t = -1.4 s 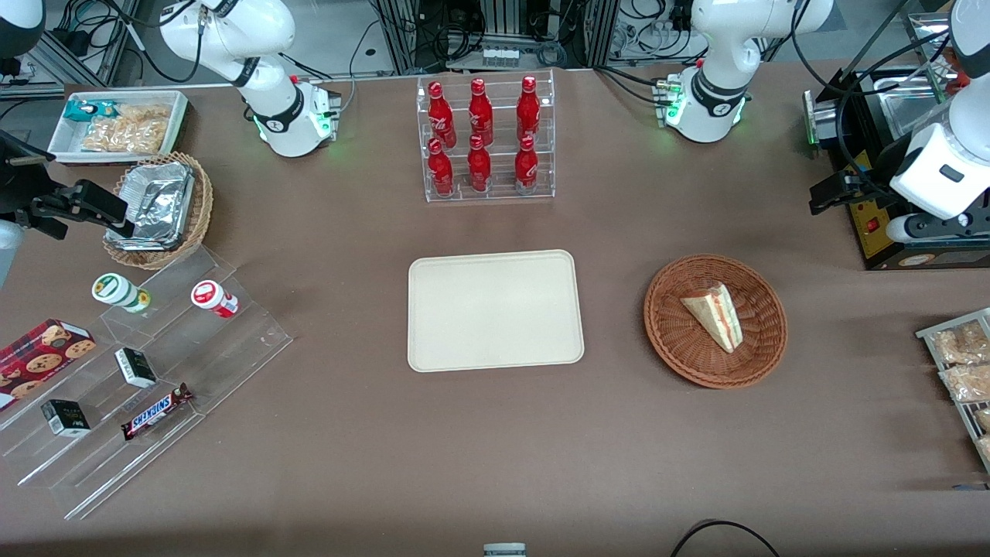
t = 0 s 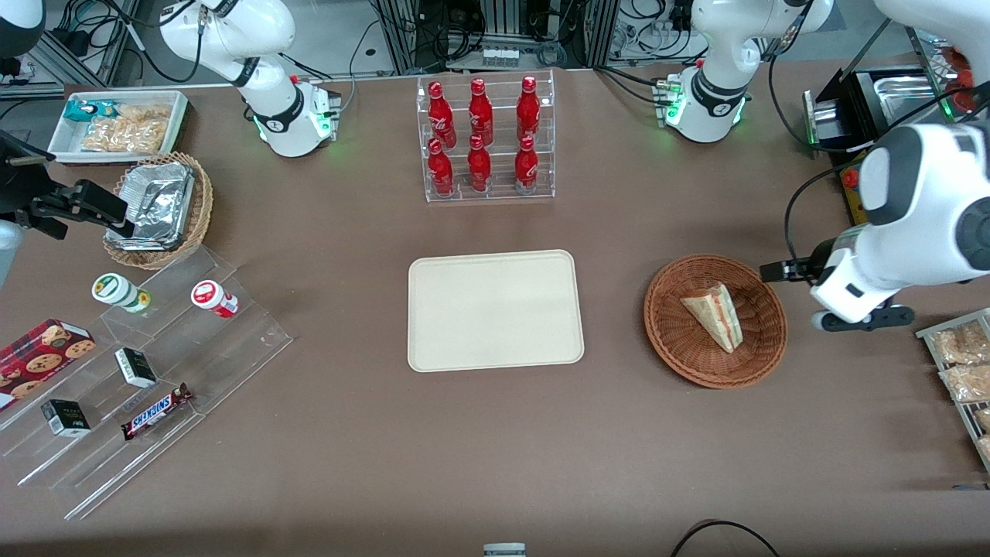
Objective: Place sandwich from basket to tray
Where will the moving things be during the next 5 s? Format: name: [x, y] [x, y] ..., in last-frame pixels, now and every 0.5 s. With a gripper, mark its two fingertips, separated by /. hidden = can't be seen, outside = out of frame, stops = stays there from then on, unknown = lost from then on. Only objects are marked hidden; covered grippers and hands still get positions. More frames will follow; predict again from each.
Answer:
triangular sandwich: [715, 316] [715, 316] [715, 316] [715, 316] [715, 316] [716, 319] [719, 304] [694, 305] [642, 308] [583, 308] [524, 308]
gripper: [766, 276]/[817, 271] [730, 290]/[776, 281] [717, 303]/[756, 286] [701, 306]/[734, 284] [698, 309]/[730, 285] [706, 307]/[716, 299] [717, 291]/[722, 287] [688, 283]/[695, 282] [630, 290]/[637, 289] [555, 297]/[561, 296] [511, 286]/[517, 285]

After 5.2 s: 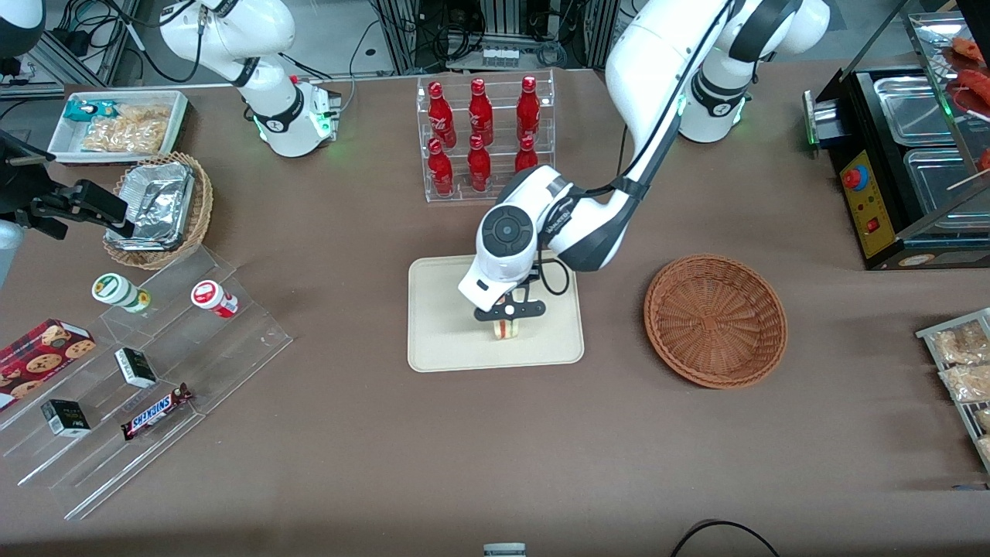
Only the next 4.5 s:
gripper: [501, 286]/[507, 286] [488, 286]/[494, 286] [481, 290]/[499, 288] [469, 289]/[511, 285] [506, 264]/[553, 258] [577, 266]/[627, 266] [677, 255]/[729, 262] [750, 247]/[807, 250] [772, 230]/[832, 232] [802, 216]/[864, 217]

